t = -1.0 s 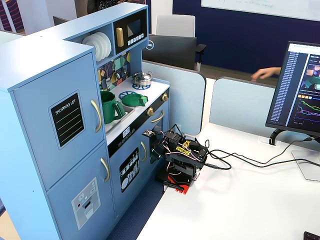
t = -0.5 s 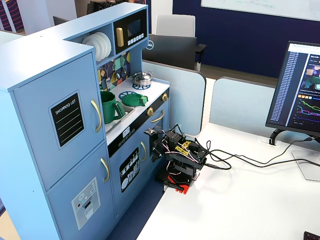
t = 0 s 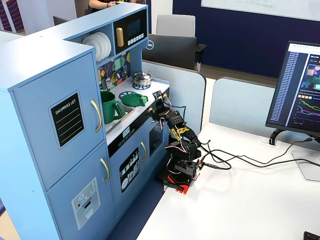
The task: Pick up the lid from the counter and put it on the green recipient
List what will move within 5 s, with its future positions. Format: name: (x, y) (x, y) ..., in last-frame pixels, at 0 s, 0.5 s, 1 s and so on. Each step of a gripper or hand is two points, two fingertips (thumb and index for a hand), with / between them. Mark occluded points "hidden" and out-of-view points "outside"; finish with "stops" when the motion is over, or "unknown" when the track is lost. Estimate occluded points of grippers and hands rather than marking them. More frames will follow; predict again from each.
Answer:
green lid: (134, 100) (134, 100) (134, 100) (134, 100) (132, 97) (124, 87) (113, 87) (107, 91) (106, 92) stops
black robot gripper: (146, 115)/(149, 113) (141, 106)/(144, 104) (136, 100)/(141, 98) (132, 101)/(140, 99) (137, 96)/(140, 93) (130, 86)/(133, 84) (120, 85)/(123, 83) (114, 88)/(117, 86) (111, 89)/(115, 87) (110, 90)/(114, 87) (108, 92)/(114, 87)
human hand on the left: (115, 2)/(118, 4) outside outside outside (164, 20)/(166, 23) (169, 22)/(170, 25) (177, 26)/(178, 30) (192, 34)/(193, 37) (199, 43)/(200, 47) (204, 52)/(205, 57) (205, 56)/(206, 62)
human hand on the right: outside outside (151, 32)/(157, 31) (154, 35)/(162, 36) outside (194, 55)/(195, 58) (196, 65)/(201, 70) (204, 78)/(207, 82) (209, 73)/(210, 78) (213, 64)/(211, 71) (215, 63)/(211, 69)

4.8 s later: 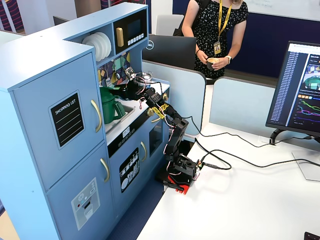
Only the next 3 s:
black robot gripper: (109, 91)/(114, 87) (106, 95)/(114, 88) (111, 96)/(121, 87) (126, 110)/(135, 102) (141, 145)/(146, 142) (150, 163)/(151, 162) (150, 164)/(151, 163)
human hand on the left: (207, 57)/(208, 62) (202, 55)/(202, 60) (199, 59)/(199, 64) (204, 71)/(205, 76) (210, 75)/(211, 81) (223, 69)/(221, 74) (243, 65)/(242, 70)
human hand on the right: (215, 59)/(211, 66) (215, 69)/(211, 75) (216, 69)/(216, 76) (223, 56)/(229, 64) (239, 47)/(247, 51) (266, 41)/(274, 43) (286, 41)/(292, 41)

